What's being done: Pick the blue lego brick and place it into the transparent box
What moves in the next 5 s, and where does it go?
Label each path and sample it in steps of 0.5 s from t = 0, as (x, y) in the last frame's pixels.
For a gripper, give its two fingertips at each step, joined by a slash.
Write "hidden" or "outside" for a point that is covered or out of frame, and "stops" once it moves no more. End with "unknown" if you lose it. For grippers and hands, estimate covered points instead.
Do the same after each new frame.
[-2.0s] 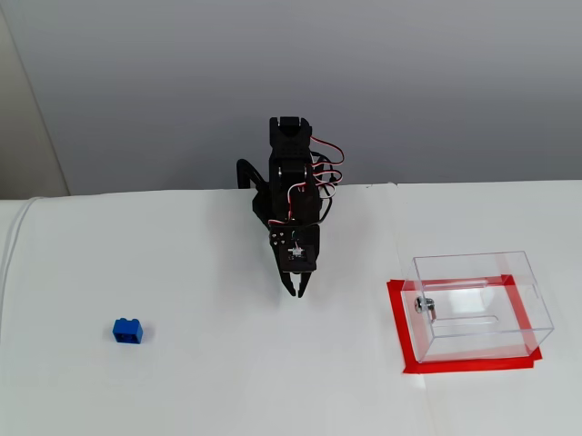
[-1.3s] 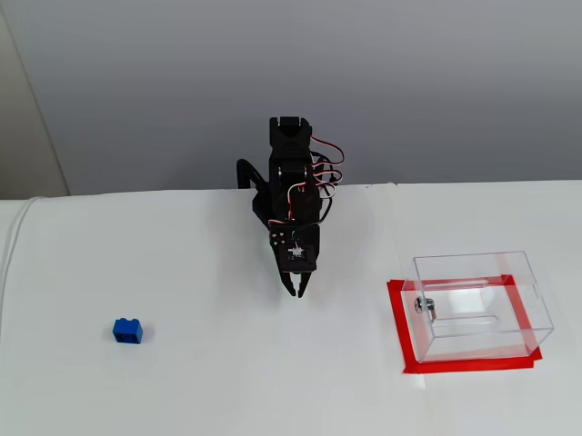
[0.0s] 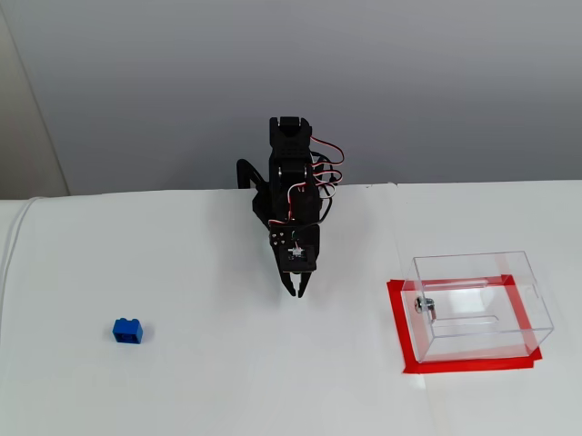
black gripper: (294, 295)/(300, 297) (294, 295)/(300, 297) (294, 295)/(300, 297) (294, 295)/(300, 297) (294, 295)/(300, 297) (294, 295)/(300, 297) (294, 295)/(300, 297) (309, 288)/(316, 289) (315, 297)/(321, 297) (288, 299)/(294, 301) (237, 292)/(243, 295)

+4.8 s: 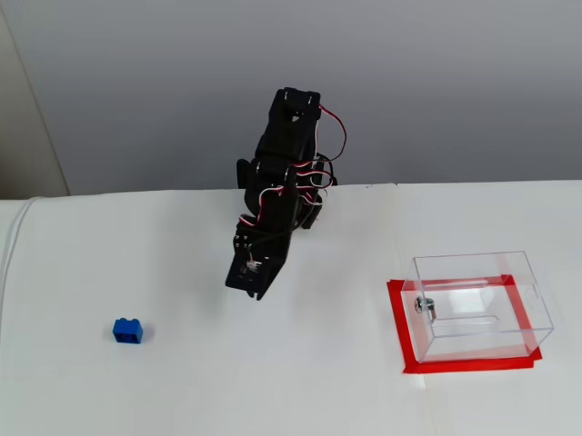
blue lego brick: (127, 331) (127, 331) (127, 331) (127, 331) (127, 331) (127, 331) (127, 331) (127, 331) (127, 331) (127, 337) (126, 342)
black gripper: (252, 297)/(258, 300) (214, 283)/(219, 287) (195, 286)/(198, 291) (152, 310)/(155, 315) (137, 314)/(138, 320) (123, 318)/(122, 325) (121, 317)/(113, 333) (125, 320)/(116, 341) (126, 324)/(122, 346) (124, 329)/(123, 347) (121, 333)/(123, 348)

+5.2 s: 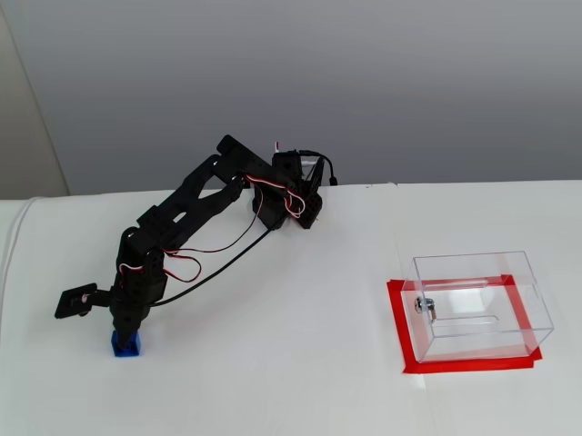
blue lego brick: (125, 342) (125, 326) (170, 287) (299, 241) (420, 229) (448, 247) (477, 264) (460, 303) (442, 330) stops
black gripper: (121, 333)/(123, 348) (120, 315)/(127, 328) (161, 275)/(176, 286) (286, 236)/(306, 234) (407, 233)/(423, 217) (438, 251)/(452, 235) (470, 270)/(480, 253) (472, 279)/(486, 259) (468, 285)/(485, 261) (446, 268)/(455, 261) (367, 265)/(374, 264)

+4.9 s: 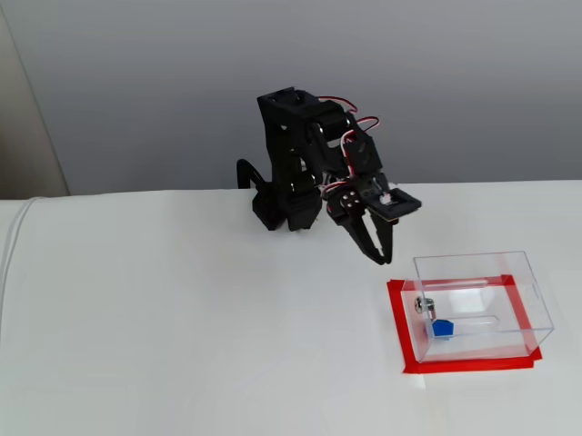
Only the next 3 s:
black gripper: (381, 264)/(388, 263) (312, 270)/(319, 271) (296, 295)/(302, 297) (289, 297)/(295, 298) stops

